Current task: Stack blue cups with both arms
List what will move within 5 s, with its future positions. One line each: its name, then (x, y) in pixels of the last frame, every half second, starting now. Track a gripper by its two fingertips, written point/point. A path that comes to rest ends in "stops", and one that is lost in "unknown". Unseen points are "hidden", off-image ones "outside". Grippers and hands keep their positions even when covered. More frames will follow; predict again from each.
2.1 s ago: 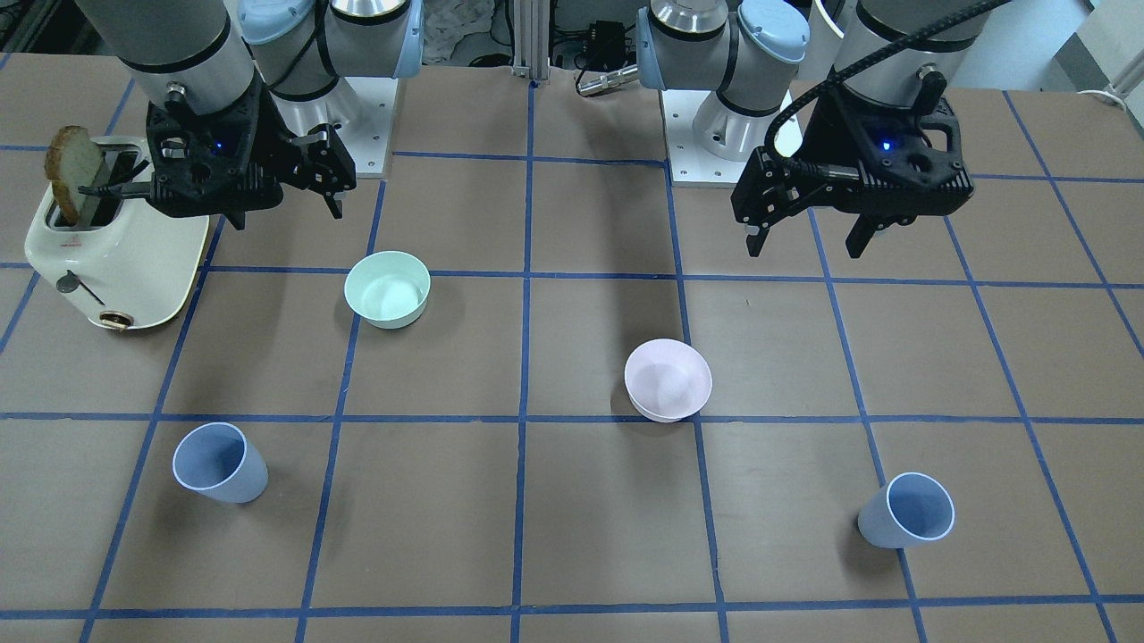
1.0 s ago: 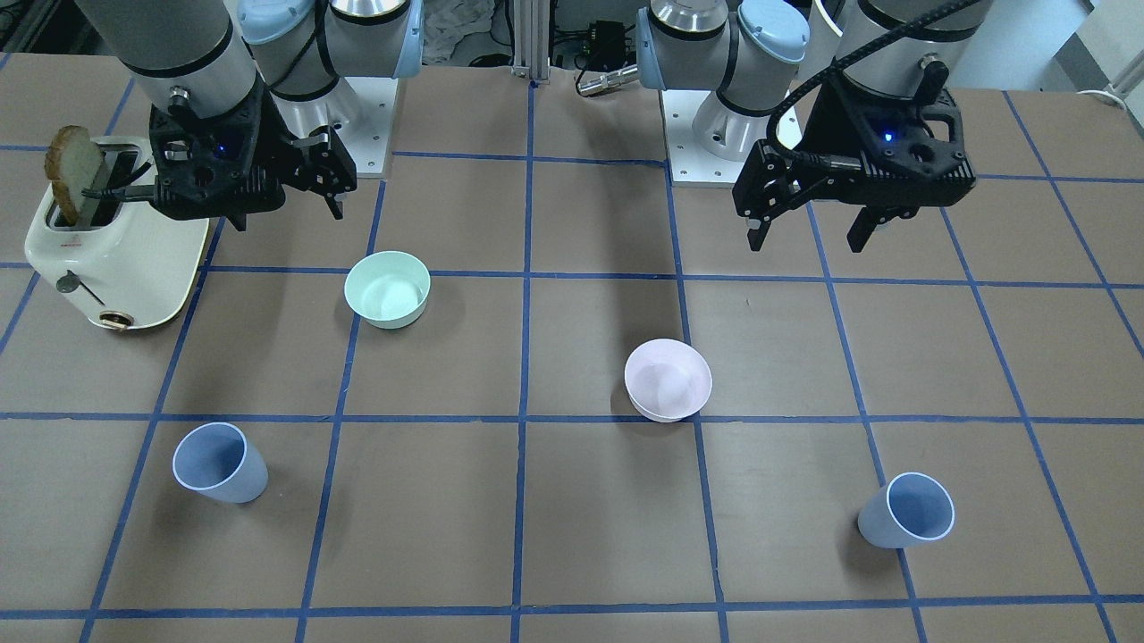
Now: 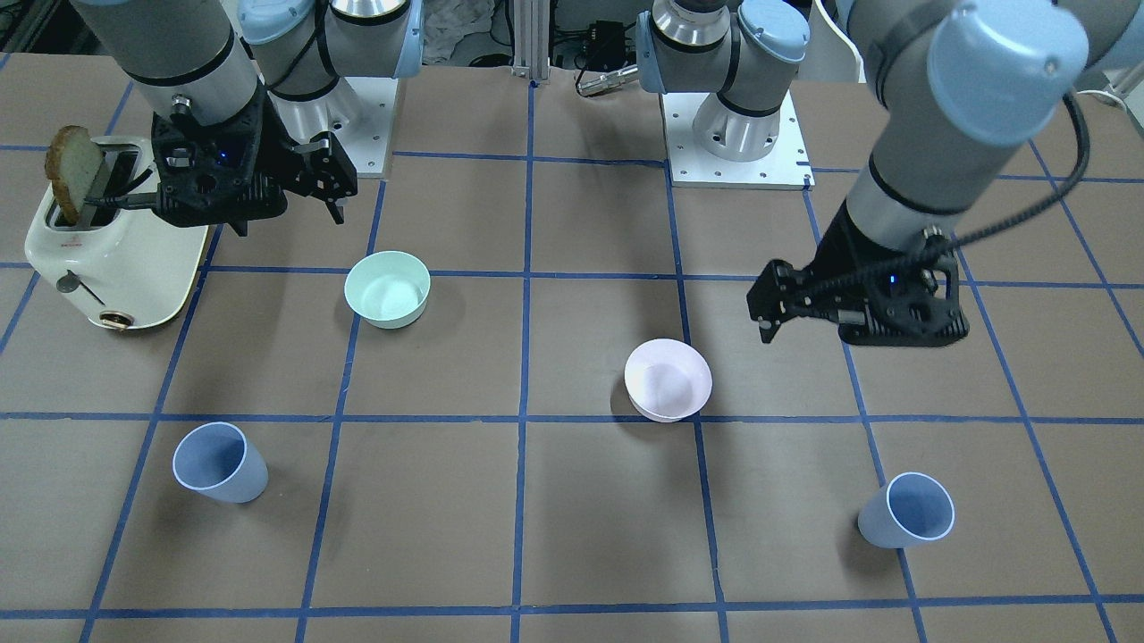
blue cup: (220, 463) (220, 463) (220, 463) (220, 463) (220, 463) (220, 463) (220, 463) (220, 463) (212, 456) (205, 447) (204, 433)
blue cup: (906, 511) (906, 511) (906, 511) (906, 511) (911, 515) (879, 535) hidden hidden hidden (516, 507) (518, 505)
robot's left gripper: (847, 326)/(763, 325) (897, 472)/(818, 467) (918, 504)/(844, 495) (904, 509)/(854, 504) (882, 512)/(878, 512) (860, 535)/(856, 535) (740, 557)/(736, 558) (580, 550)/(575, 551) (485, 512)/(481, 512) stops
robot's right gripper: (338, 219)/(251, 230) (334, 225)/(247, 235) (303, 276)/(214, 282) (224, 383)/(136, 387) (204, 481)/(116, 491) (203, 477)/(120, 488) (208, 459)/(134, 468) (200, 458)/(162, 463) (183, 452)/(180, 452) (166, 450)/(162, 450) (169, 439)/(166, 440)

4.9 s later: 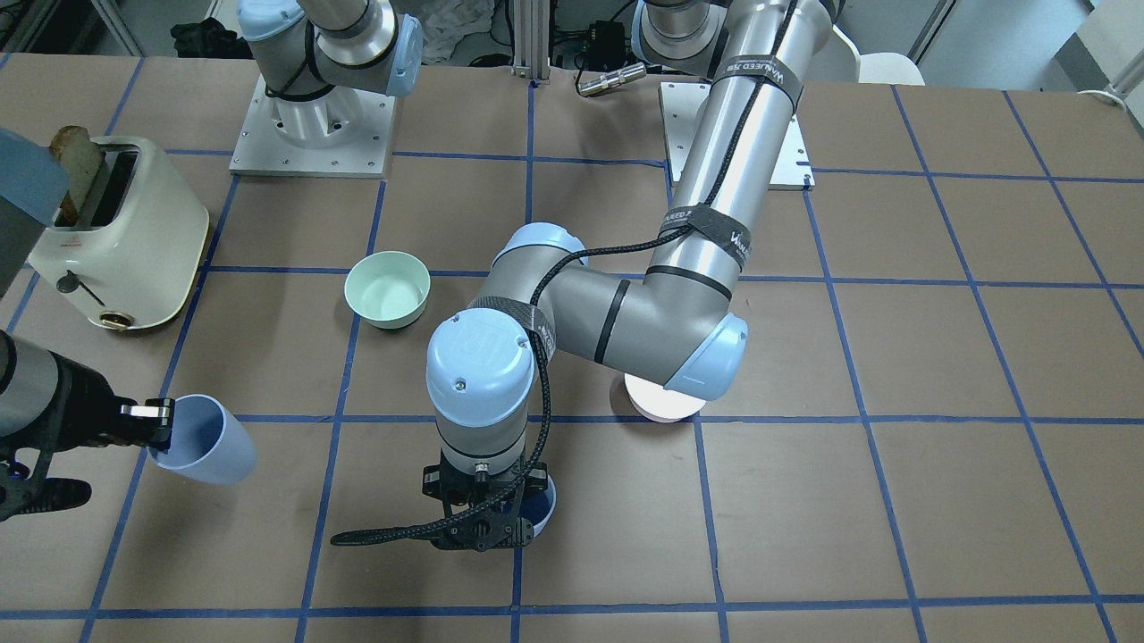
blue cup: (204, 438) (209, 407) (286, 415) (371, 429) (447, 442) (477, 460) (507, 478) (509, 484) (510, 489) stops
robot's left gripper: (488, 507)/(484, 507) (496, 507)/(477, 508) (547, 504)/(474, 507) (692, 471)/(603, 467) (790, 357)/(697, 348) (791, 283)/(700, 275) (791, 264)/(704, 259) stops
robot's right gripper: (166, 440)/(162, 441) (171, 408)/(166, 408) (213, 396)/(209, 396) (293, 406)/(289, 405) (420, 426)/(416, 425) (466, 448)/(463, 447) (476, 463)/(472, 462) (477, 468)/(473, 467) (490, 473)/(455, 461) (452, 453)/(366, 434) (369, 383)/(277, 372)

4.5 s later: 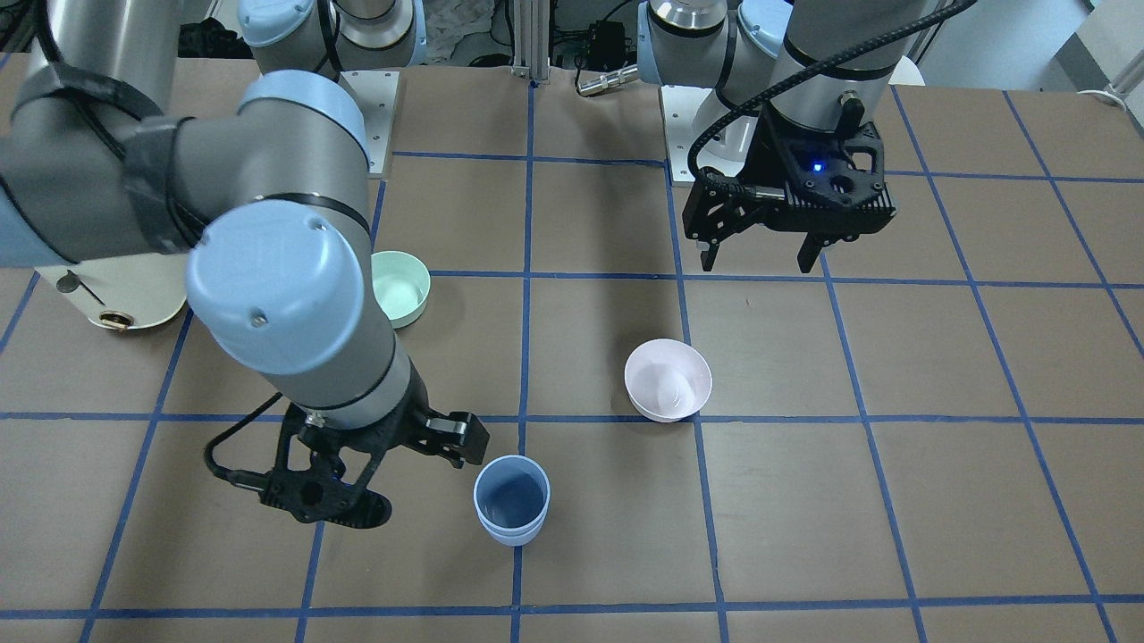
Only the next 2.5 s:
robot's right gripper: (449, 452)/(363, 433) (368, 380)/(275, 369) (334, 285)/(248, 273) (337, 252)/(251, 241) (330, 242)/(241, 237) (322, 240)/(232, 234)

